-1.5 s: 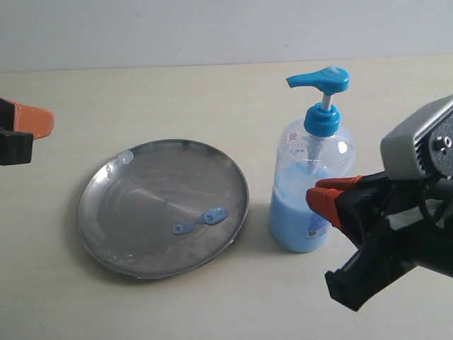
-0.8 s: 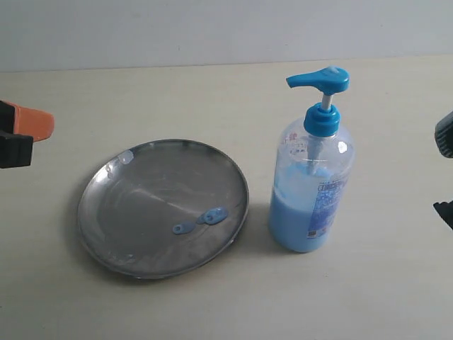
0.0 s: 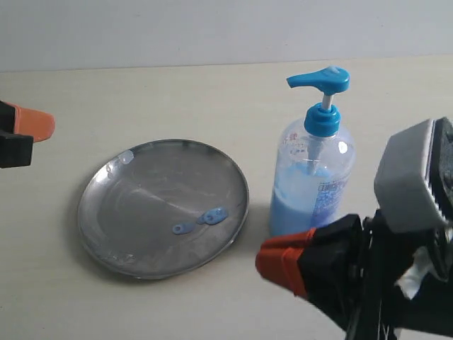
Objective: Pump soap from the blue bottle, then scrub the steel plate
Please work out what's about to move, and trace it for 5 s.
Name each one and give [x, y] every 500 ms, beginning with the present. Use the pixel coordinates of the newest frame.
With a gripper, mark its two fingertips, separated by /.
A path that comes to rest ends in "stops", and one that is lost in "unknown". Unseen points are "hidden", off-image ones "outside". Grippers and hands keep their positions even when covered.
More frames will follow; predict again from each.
robot's left gripper: [48, 124]/[49, 124] [51, 140]/[51, 140] [84, 173]/[84, 174] [111, 224]/[111, 224] [137, 223]/[138, 223] [162, 218]/[163, 218] [172, 238]/[173, 239] [184, 229]/[184, 229] [206, 239]/[206, 239] [229, 212]/[229, 212] [207, 215]/[207, 215]
robot's right gripper: [260, 263]/[265, 254] [393, 212]/[399, 205] [439, 160]/[448, 153] outside outside outside outside outside stops

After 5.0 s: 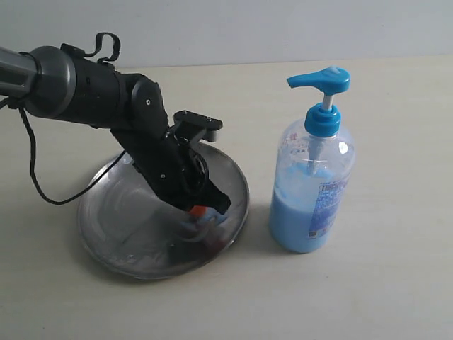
robot's left gripper: [207, 215]/[207, 215] [216, 228]/[216, 229] [225, 210]/[225, 210] [209, 214]/[209, 215] [214, 233]/[214, 233] [229, 212]/[229, 212] [207, 219]/[207, 219] [216, 220]/[217, 220] [212, 207]/[213, 207] [198, 227]/[198, 227] [230, 218]/[230, 218]

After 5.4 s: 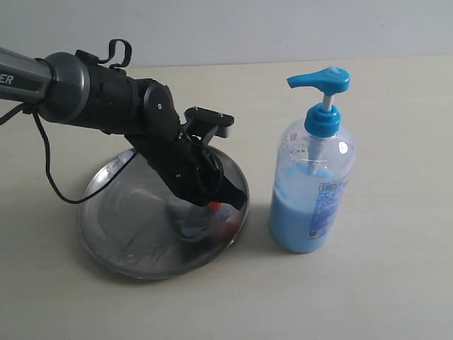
robot's left gripper: [222, 213]/[223, 213] [199, 227]/[200, 227] [202, 249]/[203, 249] [222, 219]/[223, 219] [202, 208]/[203, 208] [213, 237]/[213, 237] [207, 210]/[208, 210] [189, 227]/[190, 228] [224, 221]/[225, 221] [194, 223]/[194, 223] [207, 211]/[208, 211]

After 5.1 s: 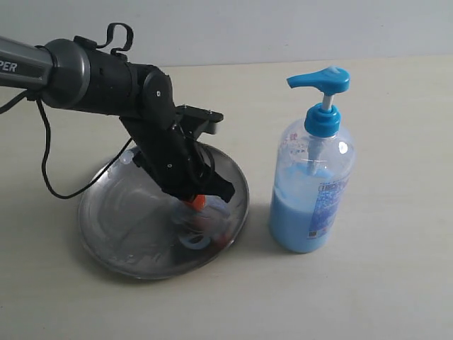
robot's left gripper: [203, 212]/[203, 213] [200, 204]/[200, 204] [207, 147]/[208, 148] [187, 124]/[188, 125] [135, 108]/[135, 108] [21, 90]/[22, 90] outside outside outside outside outside
robot's right gripper: outside outside outside [432, 157]/[440, 151] [406, 170]/[414, 163] [407, 170]/[415, 163] [408, 170]/[416, 163] [408, 170]/[416, 163] [408, 170]/[416, 163] [405, 172]/[413, 165] [404, 171]/[412, 165]

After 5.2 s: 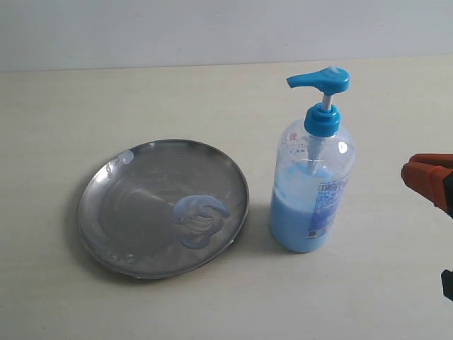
robot's right gripper: [404, 171]/[412, 165] [404, 172]/[412, 165] [404, 172]/[412, 165] [405, 172]/[412, 165] outside outside outside outside outside stops

